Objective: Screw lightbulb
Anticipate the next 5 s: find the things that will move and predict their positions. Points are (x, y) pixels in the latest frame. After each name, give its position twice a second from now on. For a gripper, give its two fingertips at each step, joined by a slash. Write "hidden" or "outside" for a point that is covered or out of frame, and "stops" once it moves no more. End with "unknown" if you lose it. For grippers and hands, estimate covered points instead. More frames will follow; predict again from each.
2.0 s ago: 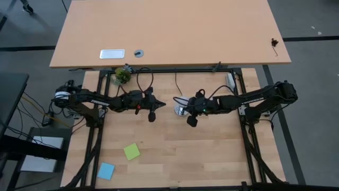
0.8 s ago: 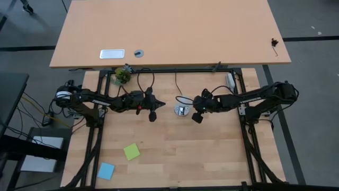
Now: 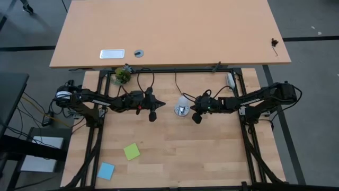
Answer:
robot's left gripper: (165, 103)/(165, 104) (165, 103)/(165, 104) (165, 103)/(165, 103) (165, 103)/(165, 103) (165, 103)/(165, 103) (165, 103)/(165, 103) (166, 103)/(166, 103) (166, 103)/(166, 103) (165, 104)/(165, 104) (169, 108)/(169, 108) (174, 106)/(174, 106)

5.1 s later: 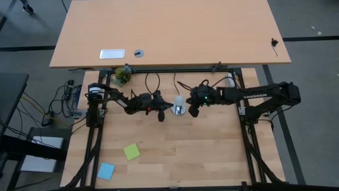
robot's right gripper: (186, 102)/(187, 101) (179, 97)/(182, 92) (177, 100)/(181, 92) (178, 101)/(182, 92) (179, 101)/(183, 92) (178, 100)/(182, 91) (179, 99)/(182, 89) (179, 100)/(185, 92) (181, 102)/(181, 92) (176, 101)/(179, 91) (179, 98)/(186, 91)

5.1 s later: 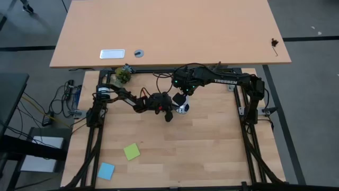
robot's right gripper: (179, 99)/(186, 92) (179, 100)/(184, 92) (179, 101)/(178, 94) (179, 101)/(183, 92) (181, 104)/(187, 96) (184, 104)/(183, 95) (180, 102)/(184, 92) (179, 103)/(185, 94) (183, 103)/(180, 94) (178, 106)/(179, 94) (177, 102)/(184, 93)

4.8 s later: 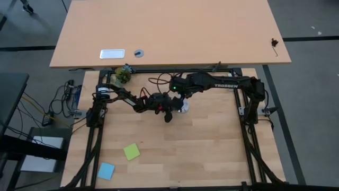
robot's right gripper: (176, 102)/(182, 92) (179, 101)/(186, 92) (183, 103)/(181, 94) (179, 105)/(184, 93) (180, 102)/(188, 95) (185, 104)/(181, 95) (180, 108)/(180, 96) (179, 101)/(186, 92) (182, 103)/(186, 94) (183, 104)/(180, 93) (179, 102)/(185, 91)

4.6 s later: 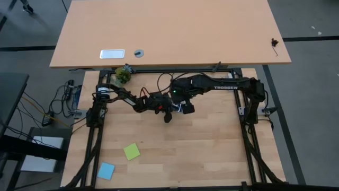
robot's right gripper: (182, 105)/(180, 94) (181, 100)/(186, 90) (179, 99)/(185, 90) (181, 102)/(186, 93) (182, 101)/(184, 94) (185, 100)/(182, 92) (185, 104)/(186, 93) (178, 102)/(182, 91) (180, 102)/(182, 94) (180, 104)/(177, 94) (178, 104)/(179, 91)

